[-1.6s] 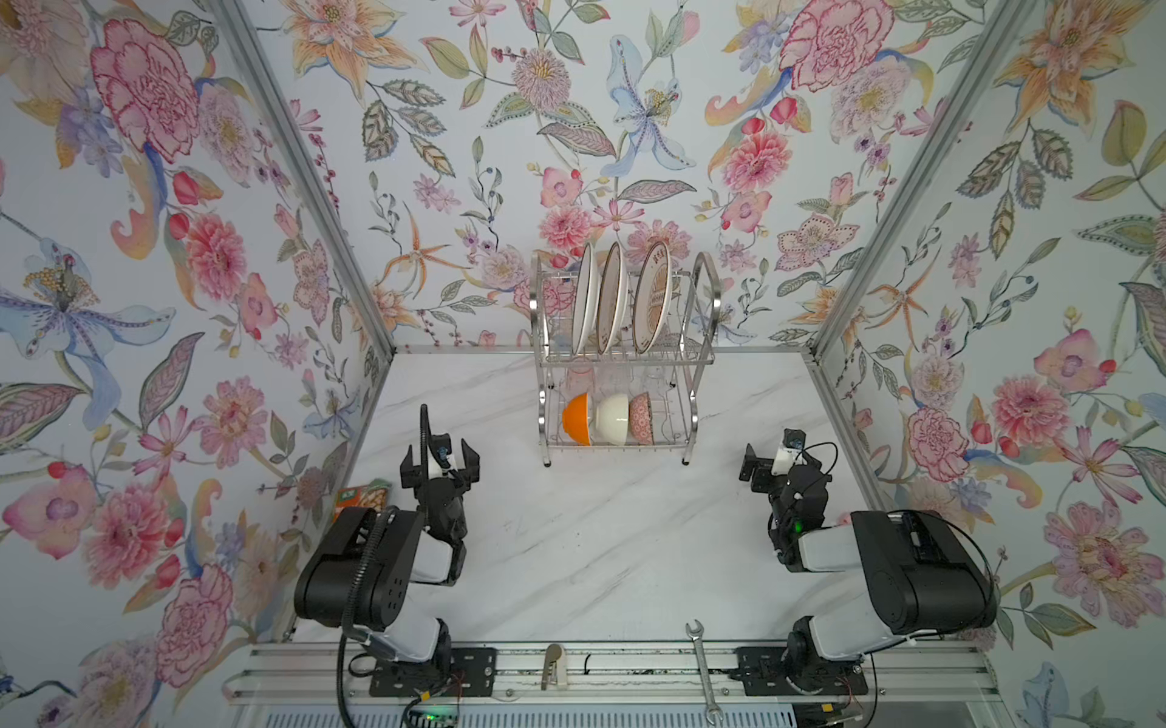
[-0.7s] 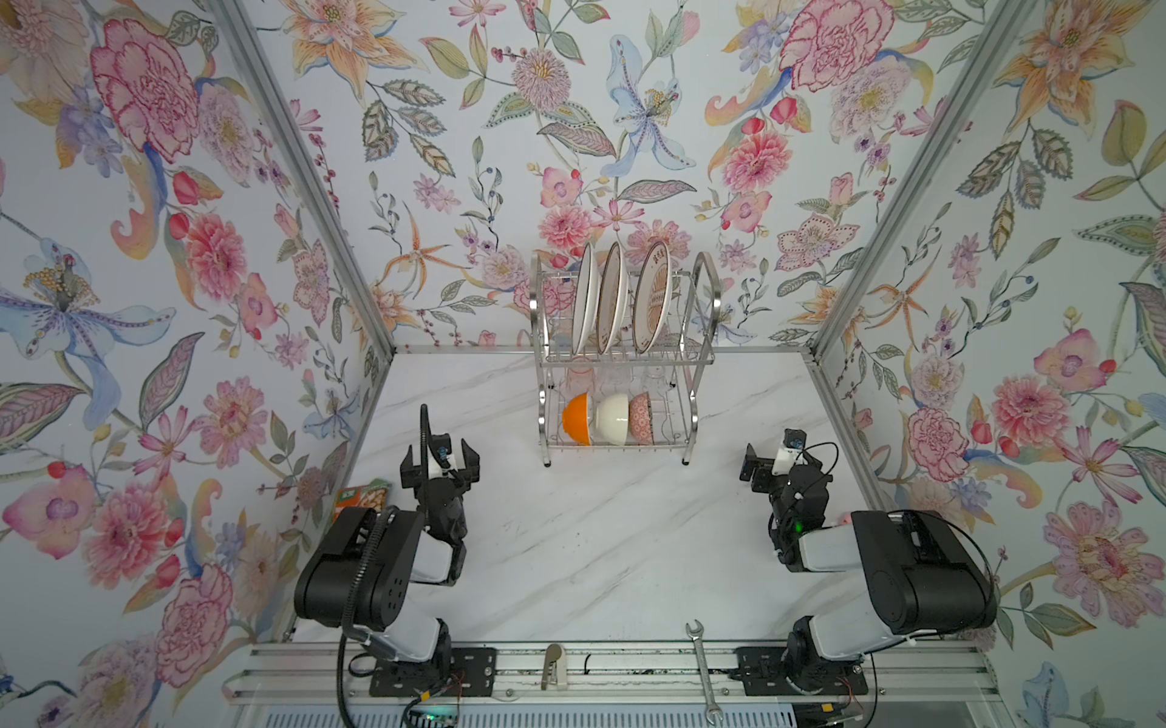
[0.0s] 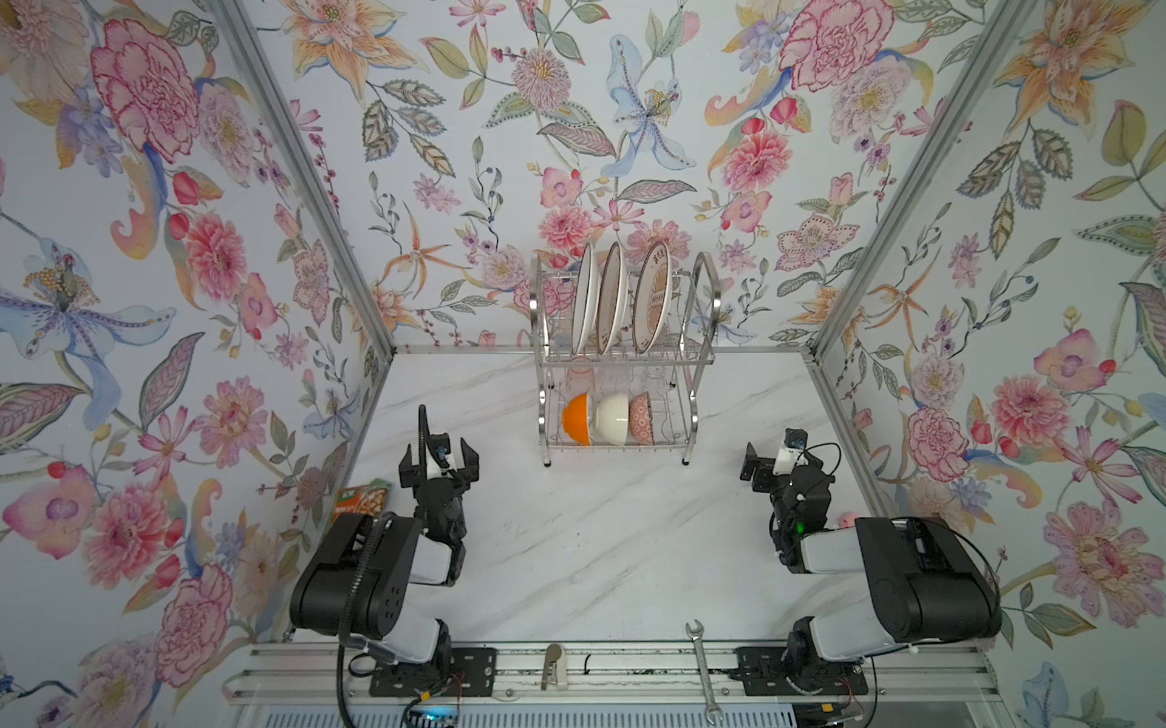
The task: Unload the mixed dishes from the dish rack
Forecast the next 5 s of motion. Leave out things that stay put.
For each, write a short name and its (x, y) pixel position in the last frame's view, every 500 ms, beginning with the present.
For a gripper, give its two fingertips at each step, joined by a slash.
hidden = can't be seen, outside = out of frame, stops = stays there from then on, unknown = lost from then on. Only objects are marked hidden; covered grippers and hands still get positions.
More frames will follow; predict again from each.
robot's left gripper: (410, 447)/(460, 440) (414, 408)/(471, 412) (435, 424)/(490, 441) (471, 438)/(519, 461) (505, 443)/(547, 473) (512, 440)/(553, 471) (517, 440)/(557, 471) (524, 442)/(563, 475) stops
robot's right gripper: (750, 445)/(797, 449) (756, 433)/(806, 431) (712, 462)/(754, 444) (675, 473)/(702, 450) (657, 458)/(675, 440) (648, 436)/(662, 421) (641, 433)/(652, 420) (637, 433)/(644, 423) stops

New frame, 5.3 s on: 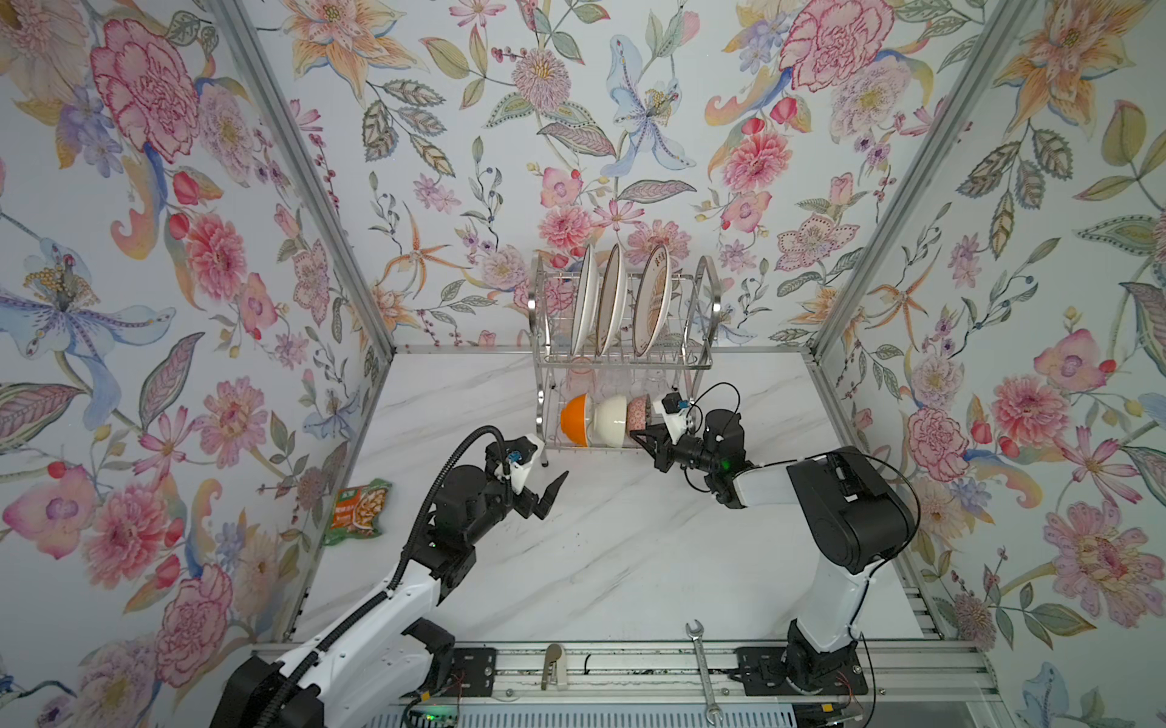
pink patterned bowl: (638, 420) (638, 419) (640, 415) (643, 410) (648, 410) (653, 411) (639, 430) (604, 471) (576, 500) (557, 515) (554, 515)
robot's left gripper: (528, 441)/(567, 473) (526, 440)/(566, 473) (524, 443)/(564, 475) (522, 442)/(563, 474) (522, 442)/(563, 474) (523, 437)/(564, 469) (511, 419)/(557, 448) (464, 400)/(516, 415) (446, 409)/(497, 417) stops
robot's right gripper: (631, 432)/(633, 430) (630, 430)/(631, 428) (632, 426)/(633, 425) (634, 413)/(636, 412) (640, 407)/(641, 405) (650, 410)/(652, 408) (635, 452)/(636, 449) (603, 507)/(604, 504) (573, 542)/(572, 539) (567, 547)/(566, 543) (566, 552)/(561, 537)

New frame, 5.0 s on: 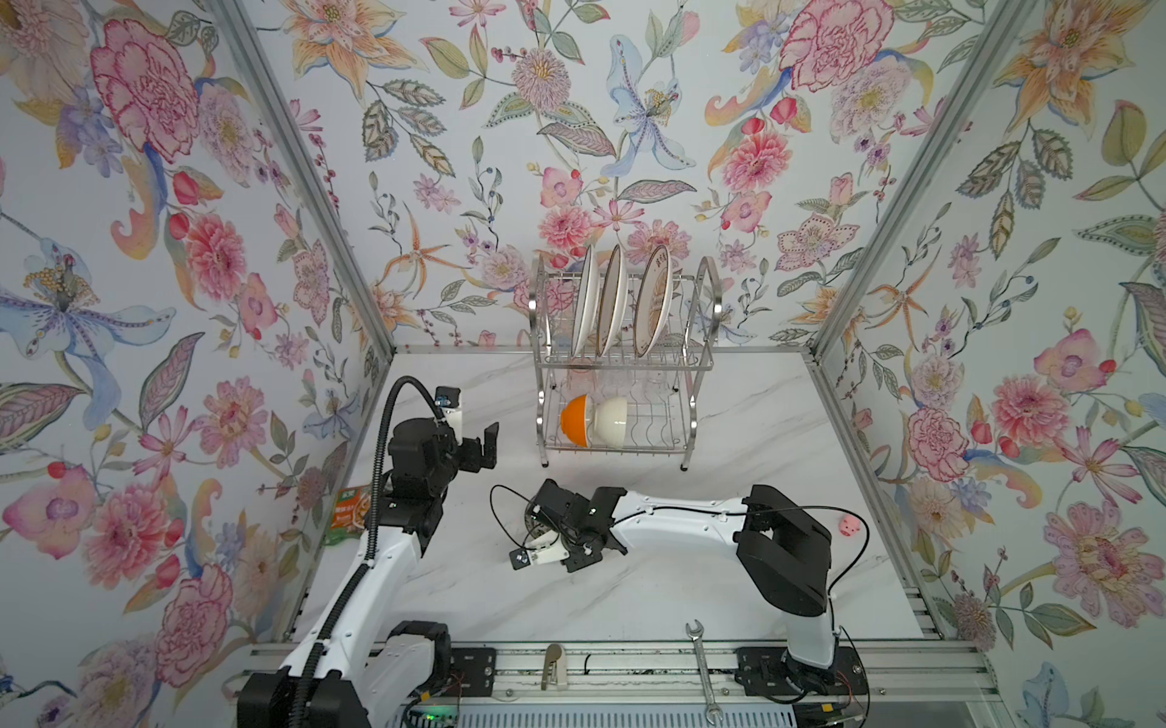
robot's left gripper: (447, 418)/(496, 425) (450, 416)/(499, 424) (455, 392)/(505, 408) (486, 406)/(529, 435) (521, 428)/(557, 463) (520, 438)/(556, 471) stops
robot's right gripper: (566, 551)/(561, 537) (559, 545)/(553, 518) (574, 494)/(584, 466) (624, 462)/(643, 445) (627, 447)/(643, 438) (615, 431)/(629, 426) (608, 426)/(619, 422) (602, 427)/(610, 423) (602, 425)/(606, 422) (607, 420)/(610, 418) (610, 419)/(612, 417)

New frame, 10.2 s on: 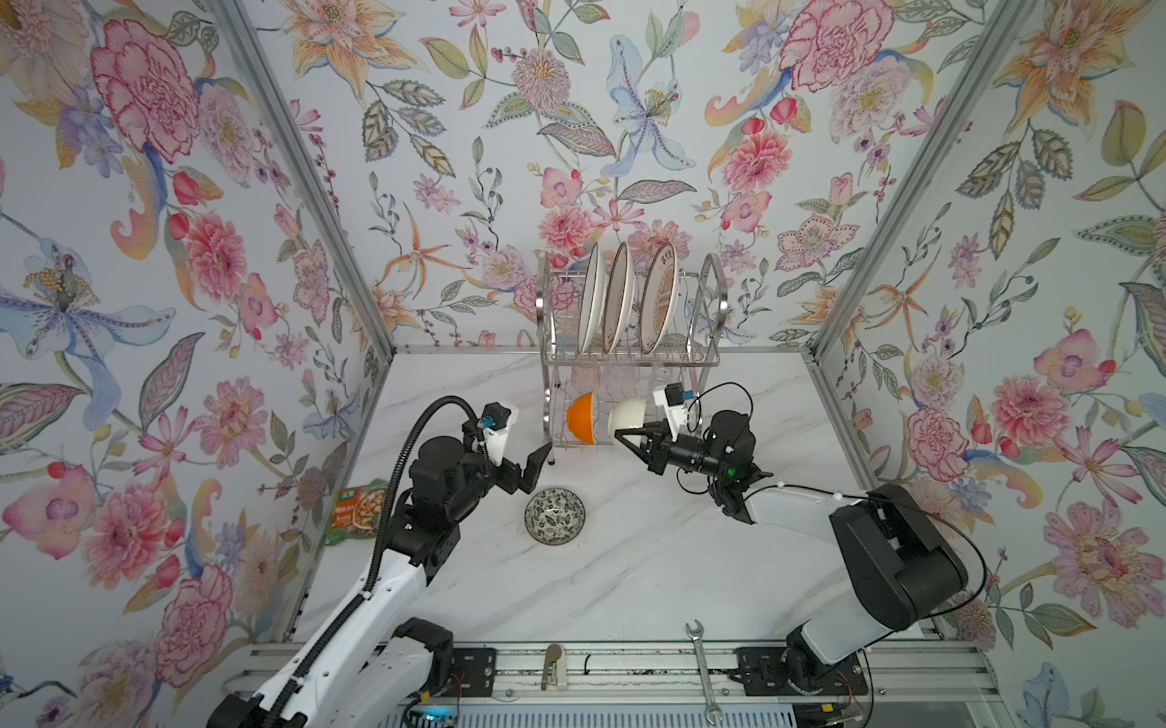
cream bowl: (627, 424) (638, 455) (632, 475) (606, 493) (560, 503) (555, 507) stops
robot's left gripper: (507, 419)/(551, 445) (489, 401)/(538, 419) (455, 406)/(505, 411) (439, 417)/(489, 417) (423, 430)/(473, 425) (427, 433)/(476, 429) stops
robot's right gripper: (616, 433)/(617, 431) (620, 478)/(622, 474) (614, 507)/(616, 502) (581, 525)/(581, 519) (558, 542)/(556, 536) (558, 540)/(557, 535) (556, 541)/(556, 536) (556, 544)/(555, 532) (555, 543)/(553, 529) stops

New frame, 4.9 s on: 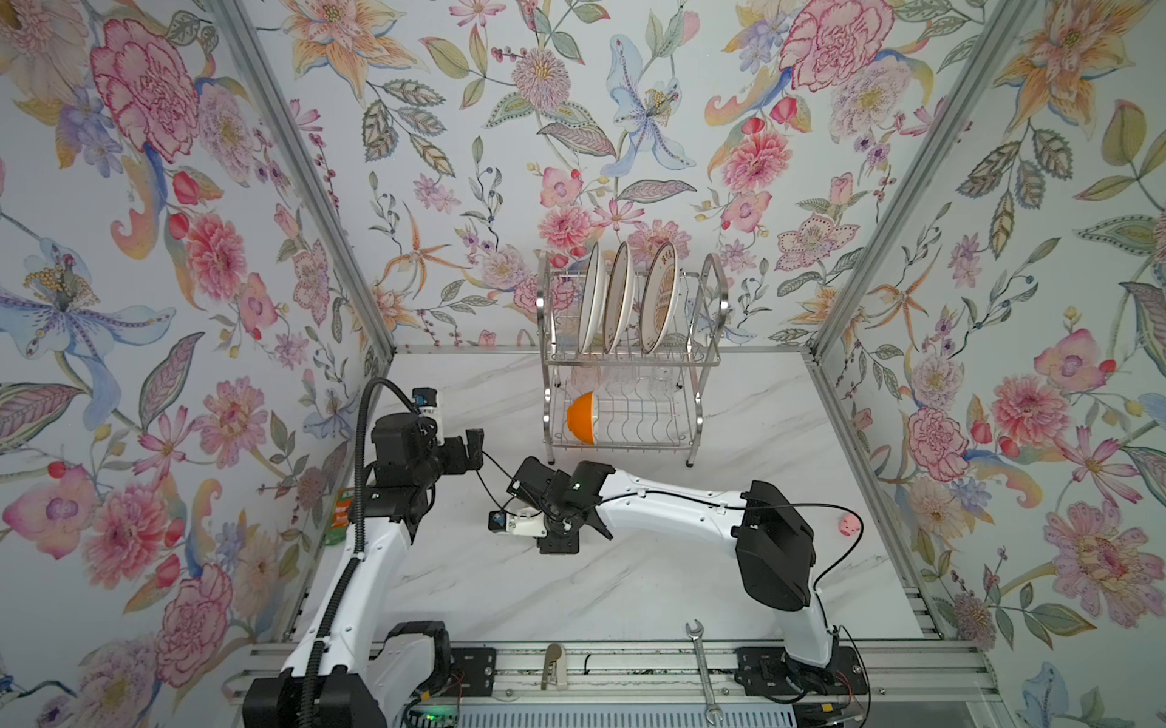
robot's left gripper: (433, 435)/(481, 433) (436, 435)/(483, 433) (437, 435)/(484, 433) (438, 435)/(485, 433) (452, 415)/(497, 422) (467, 415)/(510, 439) (496, 436)/(533, 469) (507, 444)/(543, 479) stops
robot's right gripper: (547, 542)/(548, 525) (548, 540)/(548, 530) (551, 541)/(552, 535) (543, 541)/(546, 518) (552, 496)/(564, 471) (587, 452)/(605, 438) (583, 440)/(598, 432) (581, 424)/(591, 419) (575, 419)/(580, 416) stops

